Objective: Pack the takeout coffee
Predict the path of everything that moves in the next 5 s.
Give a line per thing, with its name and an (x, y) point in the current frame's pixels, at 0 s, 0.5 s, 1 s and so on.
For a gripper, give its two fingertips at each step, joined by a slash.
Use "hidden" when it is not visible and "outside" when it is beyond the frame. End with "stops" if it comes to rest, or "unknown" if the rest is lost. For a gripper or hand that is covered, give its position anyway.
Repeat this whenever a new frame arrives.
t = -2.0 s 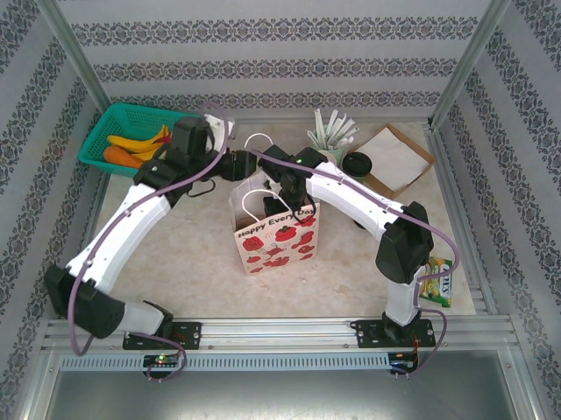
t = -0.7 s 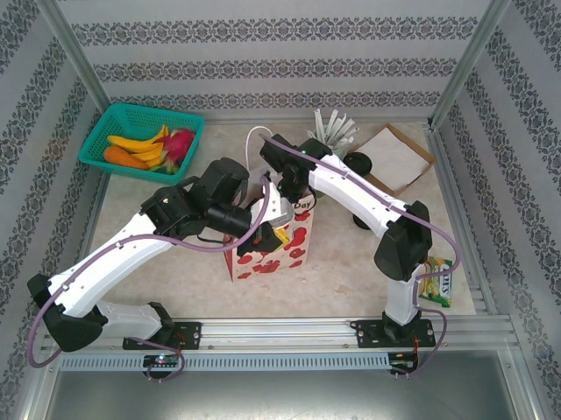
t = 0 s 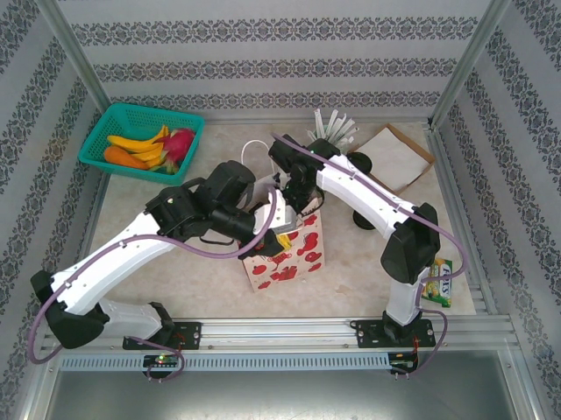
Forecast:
red and white paper bag: (282, 231) (280, 229) (278, 225) (276, 222) (276, 218) (278, 217) (278, 216) (278, 216) (280, 220) (279, 219) (273, 213)
robot's left gripper: (289, 248)/(289, 249) (283, 257)/(283, 258) (242, 179)/(262, 209) (235, 161)/(248, 165) (238, 152)/(239, 152) (242, 151)/(243, 151) (244, 152)/(245, 152) (246, 153)/(246, 153) (252, 156)/(252, 156) (258, 158)/(258, 159) (259, 152)/(262, 153)
robot's right gripper: (275, 224)/(275, 224) (279, 234)/(280, 235) (279, 235)/(280, 235) (279, 233)/(280, 233) (283, 235)/(283, 234) (270, 232)/(285, 228) (281, 238)/(282, 237) (274, 233)/(284, 228) (257, 200)/(283, 183) (281, 176)/(294, 152) (276, 178)/(277, 175)

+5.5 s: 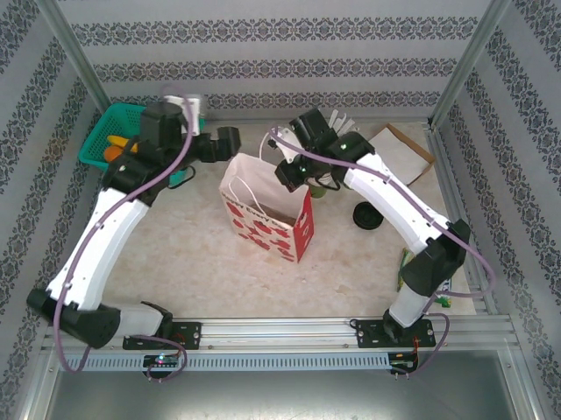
green coffee cup with black lid: hidden hidden (355, 170) (355, 170) (355, 170) (355, 172) (354, 177) (352, 186) (332, 216) (333, 237) (335, 242)
brown cardboard cup carrier: (271, 217) (263, 212) (260, 206) stops
robot's left gripper: (202, 133)/(236, 135) (155, 143)/(191, 130) (163, 146)/(197, 133) (159, 167)/(192, 151) (160, 167)/(193, 152) (160, 171)/(193, 157) (161, 171)/(193, 157) (162, 171)/(195, 157) (166, 172)/(199, 158) stops
robot's right gripper: (280, 176)/(281, 176) (282, 177)/(283, 177) (276, 176)/(300, 172) (348, 163)/(381, 166) (349, 170)/(376, 170) (344, 165)/(371, 163) (347, 163)/(367, 163) (347, 180)/(367, 182) (324, 210)/(344, 210) (325, 234)/(347, 233) (327, 240)/(356, 239)

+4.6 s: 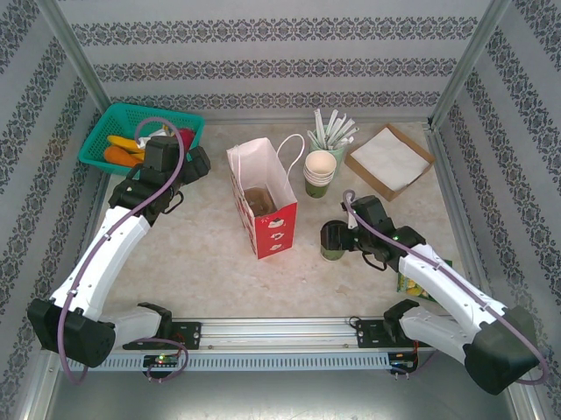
green coffee cup with black lid: (334, 241) (335, 242) (336, 242) (336, 242) (336, 242) (336, 242) (336, 242) (336, 243) (339, 242) (344, 240) (345, 240)
robot's left gripper: (167, 171)/(199, 157) (167, 171)/(199, 157) (170, 172)/(202, 158) (170, 172)/(202, 158) (170, 172)/(202, 158) (170, 172)/(202, 158) (170, 173)/(202, 159) (170, 173)/(202, 159) (175, 166)/(208, 157) (202, 128)/(233, 131) (227, 139)/(245, 148)
robot's right gripper: (326, 236)/(350, 234) (327, 240)/(358, 239) (324, 235)/(356, 236) (324, 237)/(356, 238) (322, 237)/(355, 238) (322, 242)/(354, 241) (322, 243)/(355, 241) (324, 243)/(354, 241) (326, 243)/(355, 241) (333, 242)/(361, 239) (335, 243)/(363, 239)

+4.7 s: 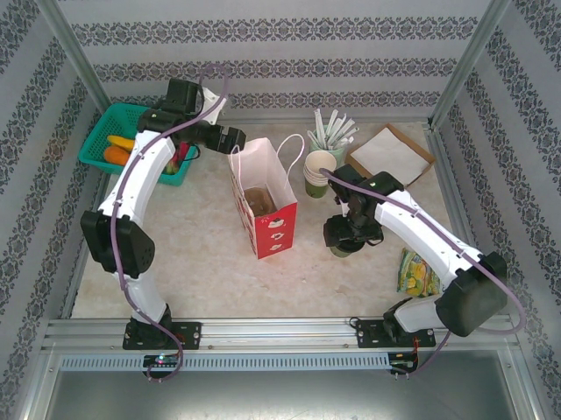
red and white paper bag: (263, 198) (263, 198) (264, 195) (269, 197) (273, 200) (276, 202) (275, 205) stops
green coffee cup with black lid: (345, 240) (345, 240) (343, 237) (340, 225) (312, 192) (286, 189) (279, 192) (276, 194) (276, 195) (279, 197) (282, 202)
brown cardboard cup carrier: (260, 206) (260, 206) (261, 204) (266, 206) (271, 210) stops
robot's left gripper: (217, 134)/(242, 143) (232, 140)/(245, 149) (241, 144)/(243, 146) (249, 148)/(249, 148) (254, 150)/(255, 150) (255, 154)/(256, 154) (239, 147)/(259, 152) (209, 142)/(243, 146) (219, 165)/(247, 164) (227, 174)/(236, 173) (232, 176)/(232, 176)
robot's right gripper: (335, 243)/(363, 239) (335, 243)/(363, 239) (332, 240)/(359, 236) (331, 228)/(360, 224) (314, 196)/(342, 188) (280, 194)/(308, 185) (264, 196)/(291, 187) (263, 198)/(290, 188) (264, 198)/(291, 187) (266, 201)/(292, 190) (271, 204)/(297, 193)

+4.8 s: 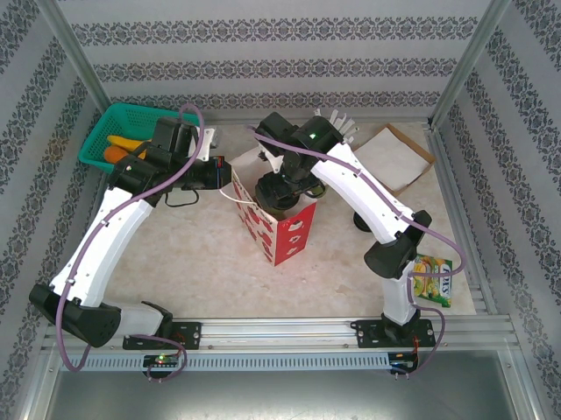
green coffee cup with black lid: (281, 200) (282, 204) (283, 208) (283, 211) (284, 212) (285, 212) (285, 213) (284, 215) stops
robot's left gripper: (232, 175)/(232, 175) (232, 177)/(232, 177) (231, 176)/(237, 176) (221, 173)/(237, 173) (217, 152)/(238, 155) (232, 150)/(251, 159) (238, 162)/(250, 171) (241, 169)/(241, 170) (244, 158)/(245, 158) (252, 152)/(252, 152) (239, 156)/(253, 164)
robot's right gripper: (270, 203)/(296, 191) (269, 203)/(296, 193) (268, 208)/(295, 197) (271, 217)/(297, 205) (272, 219)/(298, 206) (273, 218)/(298, 205) (274, 217)/(299, 204) (273, 219)/(297, 205) (276, 225)/(300, 211) (275, 229)/(298, 214) (279, 228)/(303, 213)

